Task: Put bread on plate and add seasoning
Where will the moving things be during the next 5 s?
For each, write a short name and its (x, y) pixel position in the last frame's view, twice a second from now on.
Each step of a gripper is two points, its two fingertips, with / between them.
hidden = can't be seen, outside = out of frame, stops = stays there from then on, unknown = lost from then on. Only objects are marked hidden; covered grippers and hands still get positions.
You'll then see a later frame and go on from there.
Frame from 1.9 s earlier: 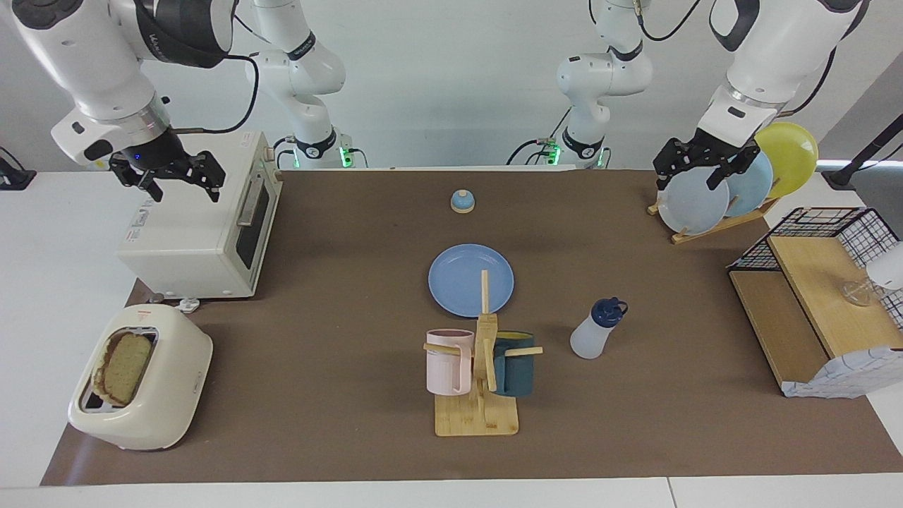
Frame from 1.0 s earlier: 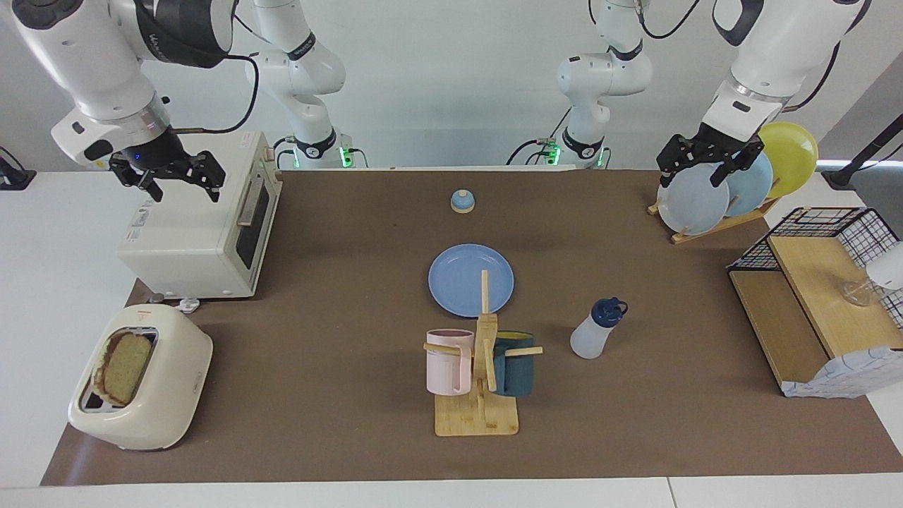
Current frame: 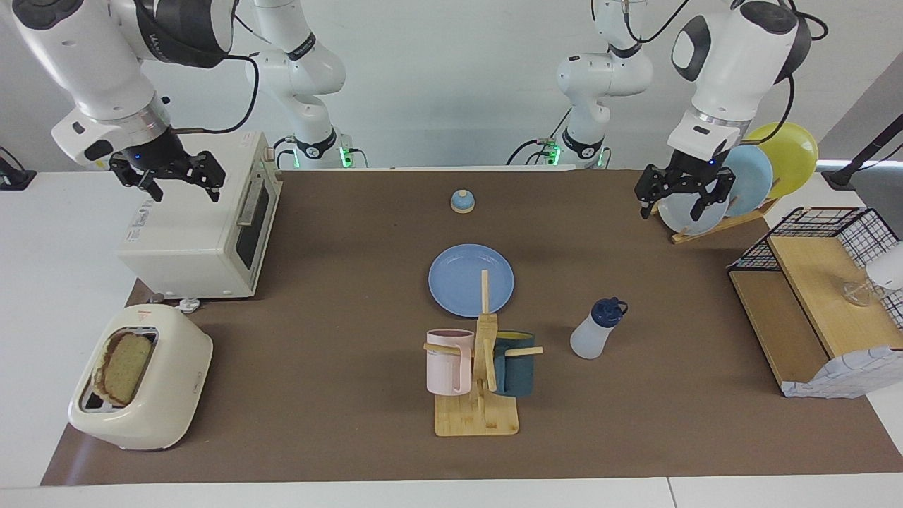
slice of bread: (124, 370) (124, 370) (124, 370) (124, 370) (124, 370) (124, 370) (124, 370) (123, 369) (119, 369) (154, 349) (289, 277)
robot's left gripper: (635, 220)/(681, 222) (597, 235)/(640, 238) (582, 246)/(623, 250) (569, 269)/(607, 273) (562, 285)/(599, 290) (563, 299)/(600, 303) (573, 310)/(611, 313) (585, 328)/(625, 328) (580, 334)/(619, 333) (580, 338)/(618, 336) (585, 342)/(610, 341)
robot's right gripper: (162, 199)/(215, 199) (158, 200)/(211, 201) (132, 220)/(189, 222) (119, 261)/(179, 263) (90, 307)/(148, 312) (90, 328)/(147, 333) (83, 340)/(140, 345) (90, 353)/(128, 355) (97, 353)/(104, 353) (115, 302)/(121, 302) (261, 240)/(266, 240)

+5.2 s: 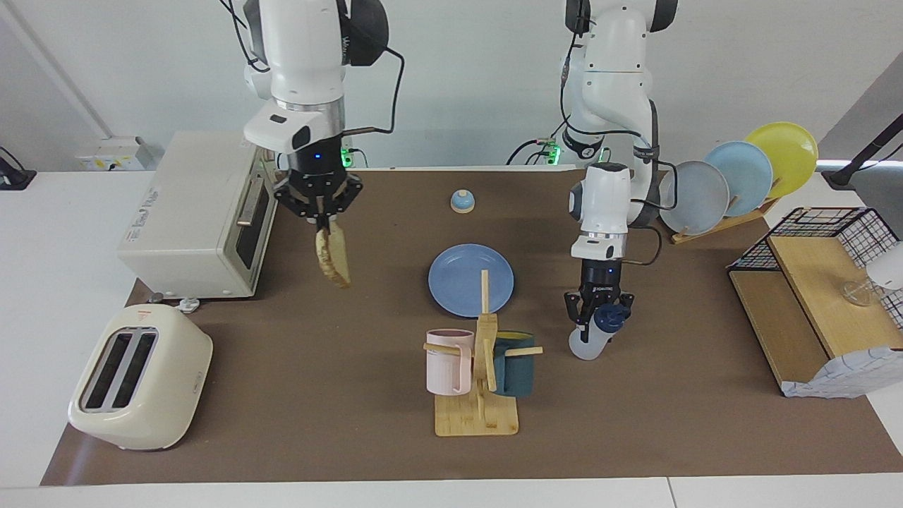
slice of bread: (333, 254) (444, 247) (485, 256) (478, 265) (472, 264) (469, 264) (466, 267) (460, 273) (454, 279) stops
seasoning bottle with blue cap: (597, 332) (598, 333) (604, 334) (638, 334) (656, 329) (657, 313) (656, 276) (653, 246) (650, 231) (645, 223) (628, 212)
robot's left gripper: (587, 342)/(608, 342) (589, 344)/(608, 343) (597, 346)/(614, 345) (634, 344)/(653, 343) (647, 340)/(667, 340) (644, 321)/(667, 324) (643, 279)/(664, 287) (642, 246)/(661, 257) (639, 233)/(656, 246) (633, 220)/(646, 234) (618, 210)/(628, 226)
robot's right gripper: (318, 234)/(323, 234) (433, 229)/(437, 229) (479, 245)/(482, 245) (473, 253)/(476, 252) (464, 250)/(467, 249) (457, 251)/(460, 250) (447, 256)/(452, 255) (438, 258)/(458, 254) (425, 258)/(465, 251) (426, 257)/(467, 249) (443, 223)/(488, 214)

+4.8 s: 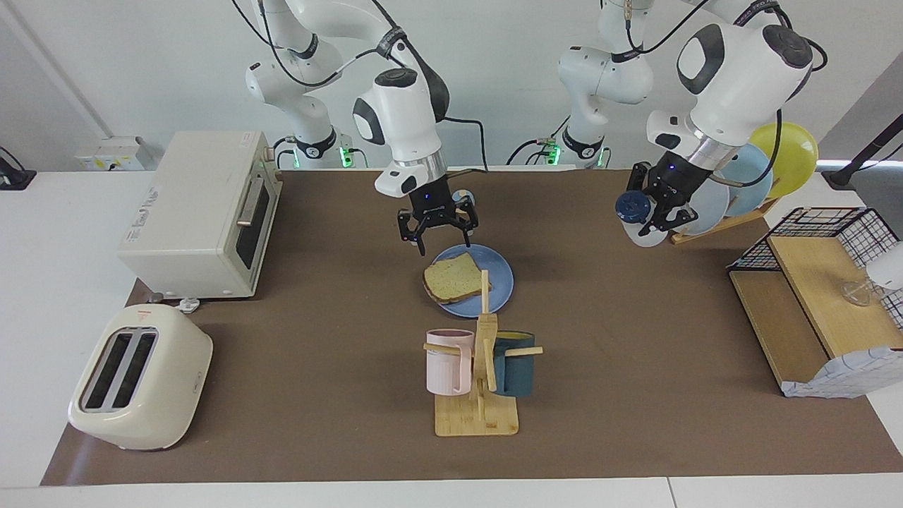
seasoning bottle with blue cap: (641, 219) (609, 202) (582, 180) (575, 175) stops
robot's left gripper: (626, 215)/(637, 230) (595, 199)/(603, 214) (574, 180)/(582, 195) (567, 175)/(575, 190) stops
robot's right gripper: (431, 239)/(474, 232) (457, 196)/(503, 183) (484, 163)/(532, 144) (508, 155)/(555, 133) (533, 150)/(562, 136) (542, 156)/(564, 145) (544, 155)/(562, 147) (547, 155)/(557, 151) (548, 155)/(554, 153) (542, 160)/(547, 158) (530, 173)/(535, 171)

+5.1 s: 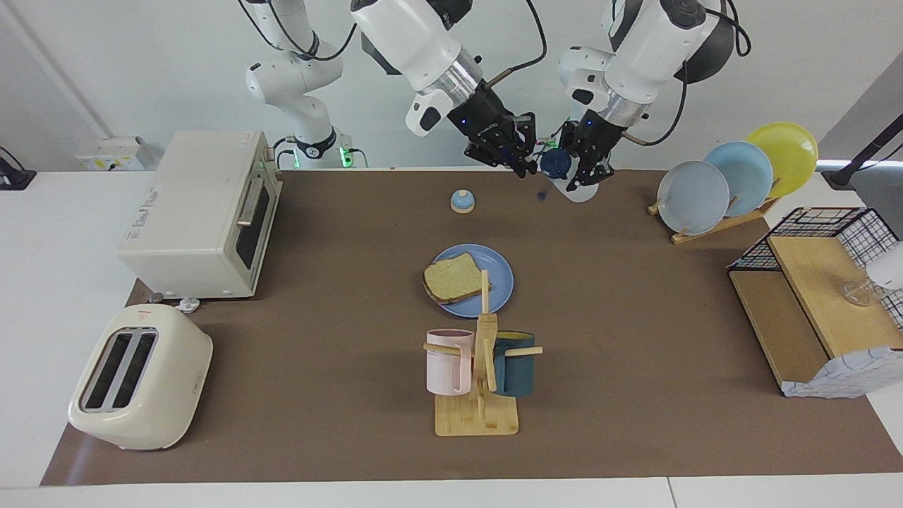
seasoning bottle with blue cap: (570, 175) (570, 175) (566, 184) (544, 204) (517, 224) (503, 238) (521, 252) (563, 265) (573, 265) (511, 227) (530, 235)
robot's left gripper: (562, 175)/(571, 189) (563, 176)/(572, 190) (562, 185)/(570, 197) (544, 206)/(550, 217) (522, 226)/(524, 236) (510, 243)/(510, 251) (528, 256)/(526, 263) (572, 270)/(571, 276) (581, 270)/(580, 277) (520, 233)/(516, 238) (535, 239)/(531, 244)
robot's right gripper: (527, 175)/(535, 172) (446, 202)/(486, 193) (302, 218)/(349, 219) (224, 173)/(277, 176) (206, 180)/(258, 182) (197, 185)/(250, 186) (191, 190)/(244, 190) (183, 190)/(235, 191) (172, 191)/(224, 193) stops

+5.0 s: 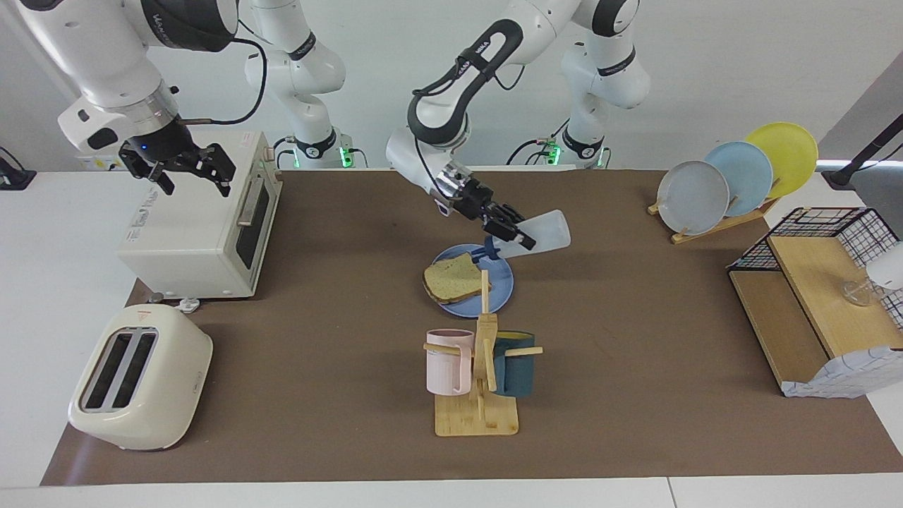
seasoning bottle with blue cap: (531, 236) (536, 244) (512, 232) (523, 240) (582, 279) (536, 258) (552, 257) (607, 273) (640, 298) (646, 319) (637, 331)
robot's left gripper: (538, 241)/(534, 246) (599, 277)/(600, 284) (533, 250)/(530, 256) (531, 244)/(529, 250) (593, 284)/(594, 292) (543, 262)/(541, 268) (555, 258)/(555, 264) (616, 272)/(627, 279) (633, 303)/(654, 309) (642, 331)/(665, 333) (631, 339)/(651, 341)

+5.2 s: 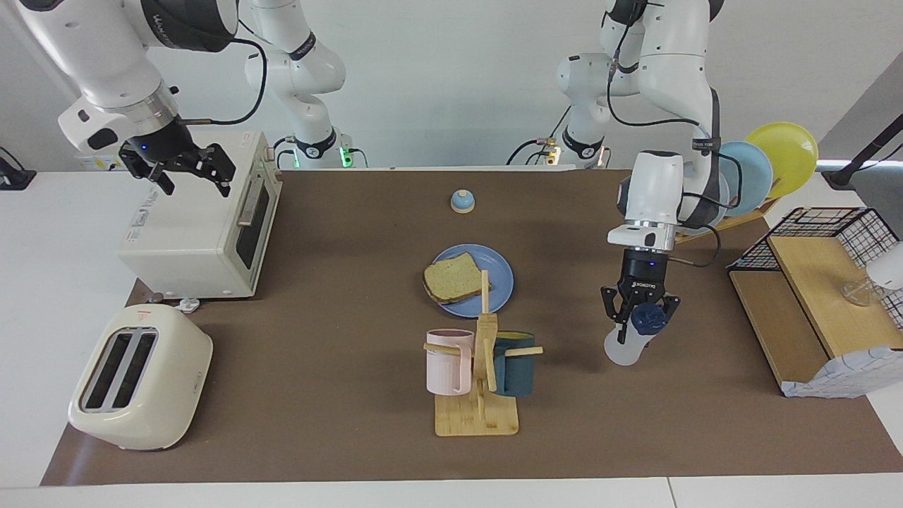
seasoning bottle with blue cap: (634, 334) (629, 342) (621, 339) (617, 338) (618, 337) (613, 335) stops
robot's left gripper: (626, 344)/(646, 346) (622, 352)/(641, 354) (615, 348)/(633, 350) (609, 345)/(628, 348) (611, 345)/(629, 348) (603, 340)/(637, 346) (597, 334)/(639, 342) (598, 323)/(639, 331) (597, 296)/(638, 302) (543, 274)/(582, 285) (514, 269)/(551, 281)

